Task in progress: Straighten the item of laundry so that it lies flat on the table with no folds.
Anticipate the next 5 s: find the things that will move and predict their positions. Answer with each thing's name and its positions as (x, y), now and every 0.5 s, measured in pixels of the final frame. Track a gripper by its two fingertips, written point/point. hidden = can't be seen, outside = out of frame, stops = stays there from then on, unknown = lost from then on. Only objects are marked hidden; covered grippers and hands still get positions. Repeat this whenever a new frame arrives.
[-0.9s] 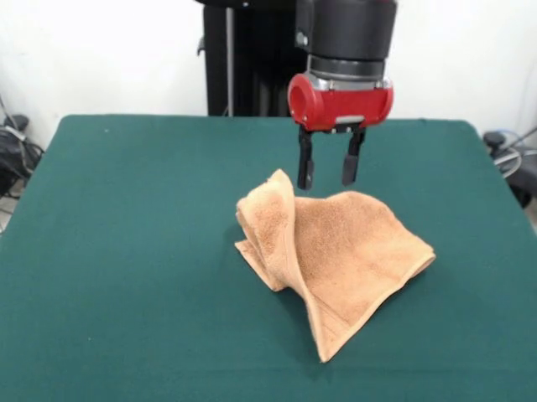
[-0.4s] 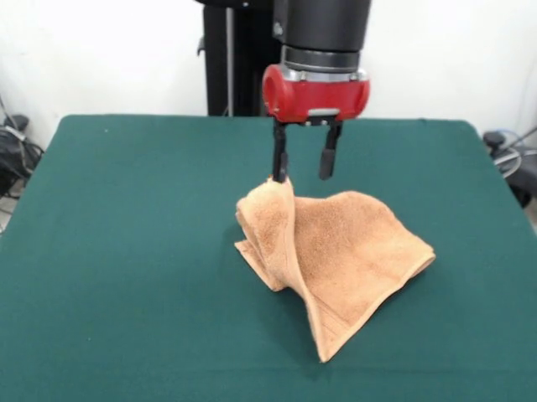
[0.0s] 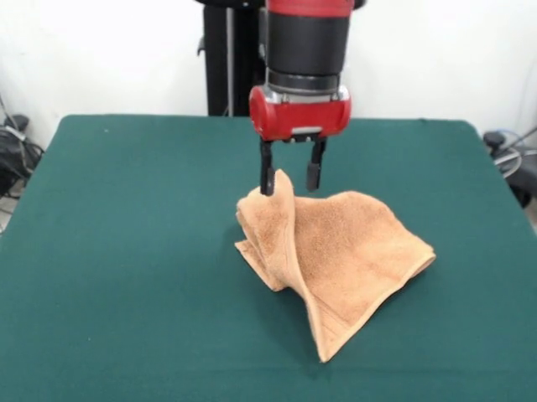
orange towel: (327, 252) (329, 254) (328, 259) (327, 260) (326, 259) (325, 249) (321, 221) (316, 218) (314, 231) (308, 246) (304, 256)
robot gripper: (267, 194)/(312, 189) (284, 212)/(326, 205) (287, 235)/(327, 226) (276, 244)/(298, 238) (270, 243)/(284, 238) (269, 217)/(284, 213) (270, 165)/(287, 163) (266, 160)/(282, 158) (258, 180)/(274, 177) (230, 212)/(247, 208) (225, 230)/(242, 226)

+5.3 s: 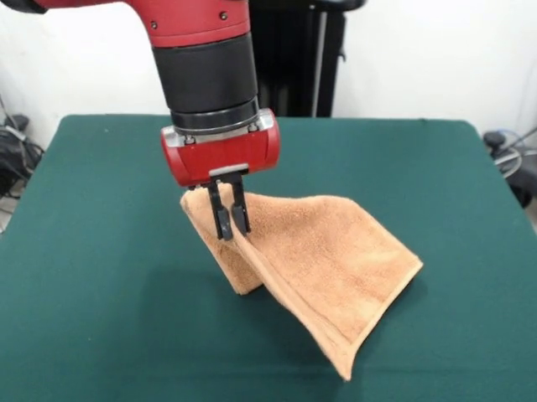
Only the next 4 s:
orange towel: (302, 260) (290, 266) (268, 287) (250, 312) (230, 320) (212, 324) (205, 325) stops
robot gripper: (226, 239)/(243, 234) (211, 237)/(230, 232) (172, 253)/(192, 248) (136, 291)/(159, 286) (119, 322)/(169, 306) (111, 351)/(174, 327) (103, 366)/(168, 339) (142, 335)/(201, 308) (216, 284)/(264, 257)

